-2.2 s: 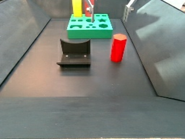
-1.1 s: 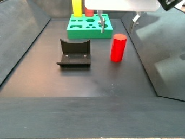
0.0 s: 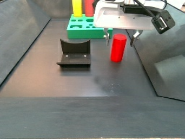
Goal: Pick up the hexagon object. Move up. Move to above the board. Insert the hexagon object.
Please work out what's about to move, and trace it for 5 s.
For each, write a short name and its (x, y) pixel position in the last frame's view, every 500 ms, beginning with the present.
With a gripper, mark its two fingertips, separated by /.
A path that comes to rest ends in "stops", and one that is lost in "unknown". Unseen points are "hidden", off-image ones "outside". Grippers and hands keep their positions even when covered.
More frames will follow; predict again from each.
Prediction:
red hexagonal prism: (118, 48) (118, 47) (118, 46) (119, 41) (125, 28) (134, 14) (138, 3) (129, 1) hidden hidden hidden
gripper: (108, 45)/(129, 46) (114, 44)/(123, 45) (114, 44)/(124, 44) (114, 37)/(124, 38) (118, 27)/(128, 28) (129, 9)/(140, 11) outside outside outside outside outside

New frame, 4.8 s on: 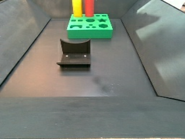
red hexagonal prism: hidden hidden hidden hidden (103, 9) (104, 14) (104, 16) (104, 16) (104, 16) (105, 18) (105, 19)
gripper: outside outside outside (96, 1)/(104, 0) (99, 6)/(106, 5) (99, 11)/(107, 10) (100, 13)/(107, 12) (100, 13)/(107, 12) (99, 13)/(107, 12) (99, 14)/(107, 13) (100, 17)/(108, 16)

